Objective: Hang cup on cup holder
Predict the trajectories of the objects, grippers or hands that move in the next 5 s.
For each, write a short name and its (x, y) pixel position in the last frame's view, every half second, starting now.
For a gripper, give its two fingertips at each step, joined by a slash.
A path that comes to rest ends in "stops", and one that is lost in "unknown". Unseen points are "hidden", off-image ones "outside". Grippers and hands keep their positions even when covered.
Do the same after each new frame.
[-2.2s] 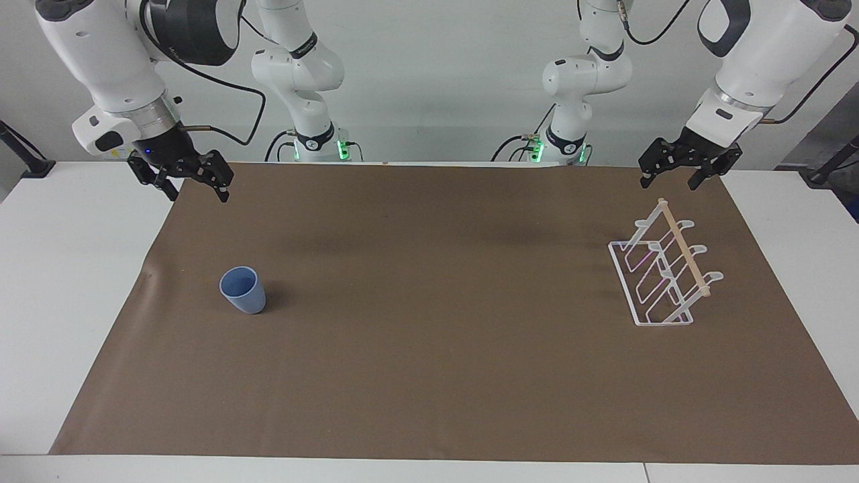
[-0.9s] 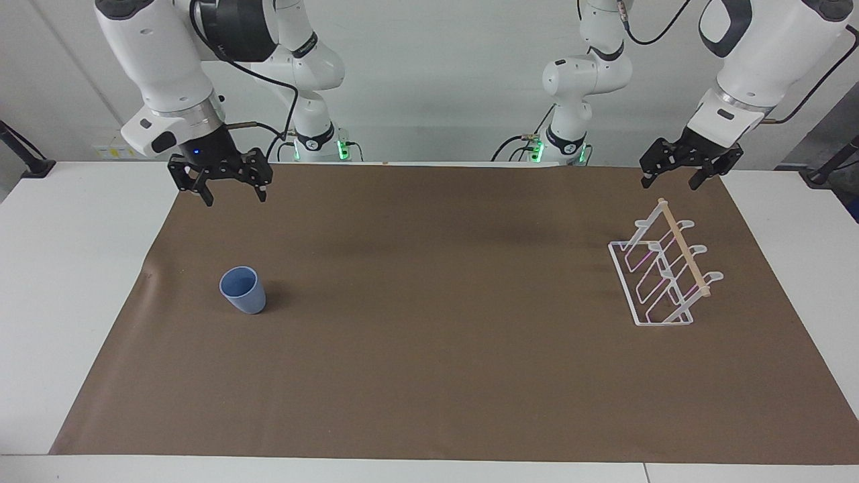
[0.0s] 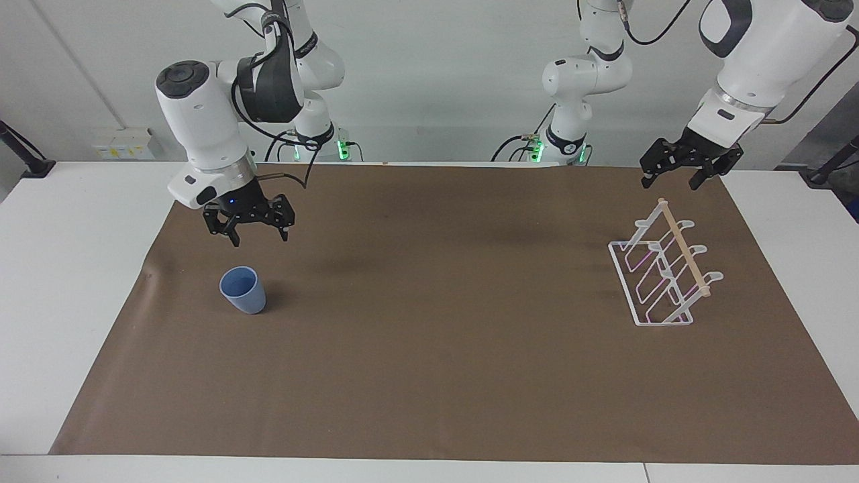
blue cup: (243, 290) (243, 290) (243, 290) (243, 290) (243, 290) (243, 291) (242, 292) (241, 293) (233, 293) (219, 276) (215, 251)
robot's left gripper: (648, 184)/(693, 185) (647, 185)/(690, 186) (646, 185)/(690, 186) (646, 185)/(690, 186) (646, 185)/(690, 186) (646, 185)/(690, 186) (644, 184)/(687, 185) (639, 182)/(682, 183) (637, 178)/(678, 176) (639, 178)/(677, 173) (632, 182)/(659, 169)
robot's right gripper: (239, 243)/(284, 238) (240, 268)/(282, 264) (240, 285)/(280, 281) (245, 286)/(281, 282) (248, 288)/(268, 284) (255, 287)/(261, 286) (257, 287)/(260, 286) (256, 287)/(259, 287) (250, 286)/(252, 286) (235, 268)/(238, 268) (234, 240)/(237, 239)

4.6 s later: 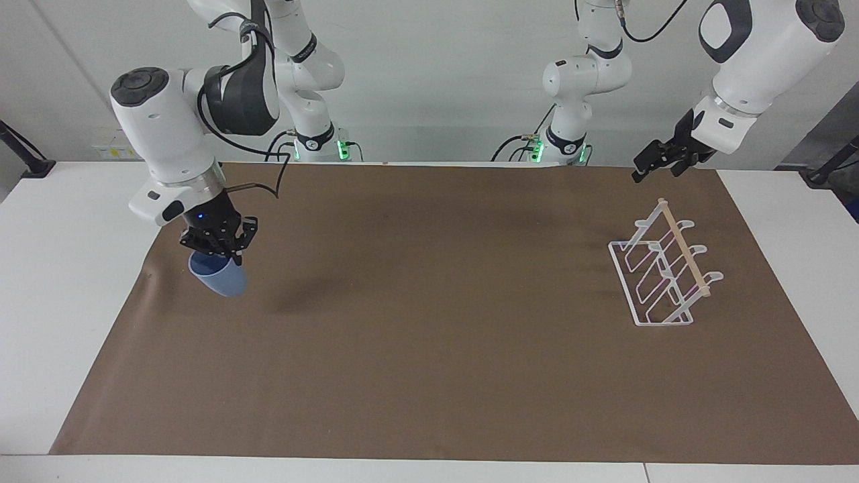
blue cup: (217, 272) (215, 246) (233, 232) (285, 227) (361, 217) (418, 198) (466, 179) (494, 168) stops
robot's left gripper: (639, 179)/(675, 173) (632, 182)/(656, 169) (627, 181)/(634, 163) (640, 184)/(634, 162) (633, 188)/(621, 162) (623, 182)/(606, 154) (566, 183)/(555, 153) (551, 194)/(540, 162) (533, 191)/(525, 159) (517, 191)/(509, 160) (516, 195)/(507, 163)
robot's right gripper: (235, 263)/(238, 263) (233, 235)/(236, 235) (249, 219)/(252, 218) (289, 213)/(292, 212) (374, 200)/(377, 199) (432, 180)/(434, 179) (480, 159)/(482, 158) (505, 149)/(507, 148) stops

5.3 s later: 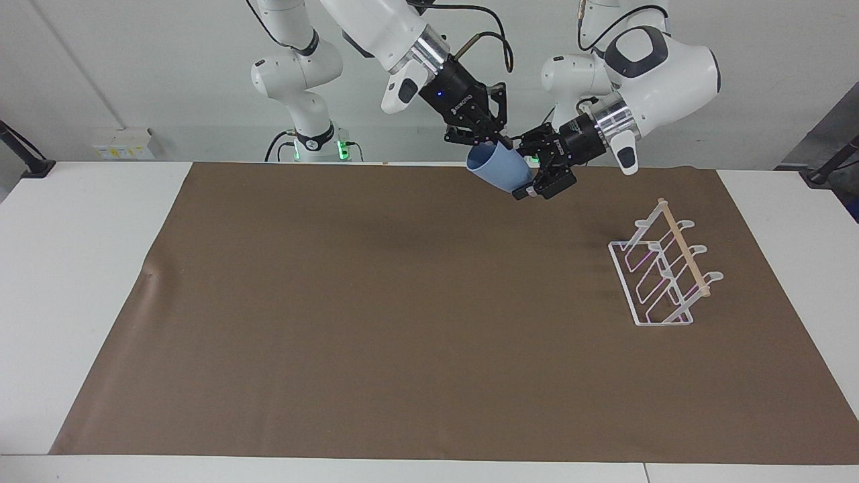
blue cup: (498, 165) (498, 165) (497, 165) (510, 162) (527, 178) (575, 196) (606, 205) (649, 223) (684, 259) stops
robot's left gripper: (517, 194)/(508, 163) (514, 191)/(507, 169) (514, 191)/(507, 168) (526, 192)/(519, 169) (544, 202)/(542, 182) (595, 215)/(597, 196) (647, 226)/(653, 206) (687, 246)/(697, 223) (703, 276)/(713, 251) stops
robot's right gripper: (508, 149)/(510, 148) (508, 149)/(510, 147) (508, 148)/(510, 146) (497, 154)/(520, 137) (485, 156)/(525, 126) (469, 170)/(509, 135) (424, 190)/(462, 159) (382, 194)/(421, 168) (336, 187)/(379, 170) (279, 190)/(326, 181) (241, 192)/(289, 187)

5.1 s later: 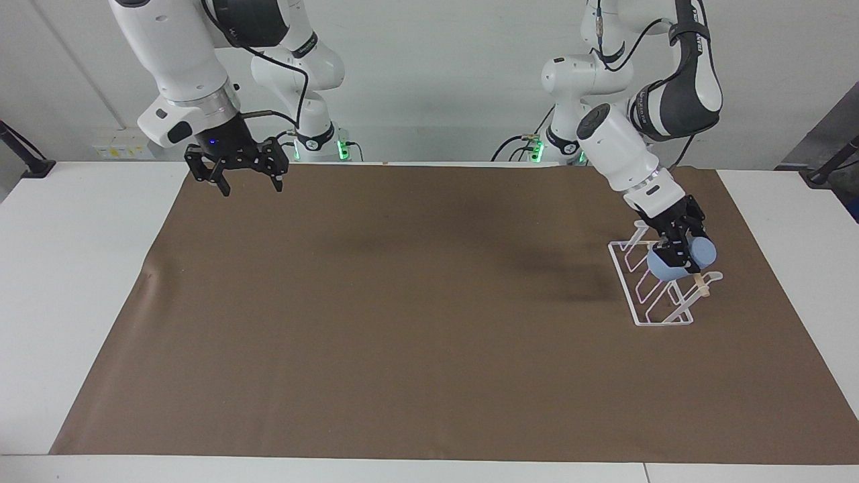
blue cup: (680, 258) (675, 260) (670, 266) (655, 288) stops
robot's left gripper: (699, 270)/(709, 246) (693, 270)/(702, 247) (688, 272)/(697, 249) (683, 274)/(695, 244) (682, 271)/(694, 242) (684, 256)/(697, 228) (662, 227)/(695, 205) (647, 207)/(692, 197) (637, 192)/(684, 191) (644, 188)/(687, 189) (652, 187)/(699, 187)
robot's right gripper: (232, 192)/(281, 188) (205, 196)/(253, 194) (191, 203)/(238, 201) (194, 202)/(241, 201) (201, 203)/(246, 202) (200, 204)/(246, 204) (193, 203)/(240, 204) stops

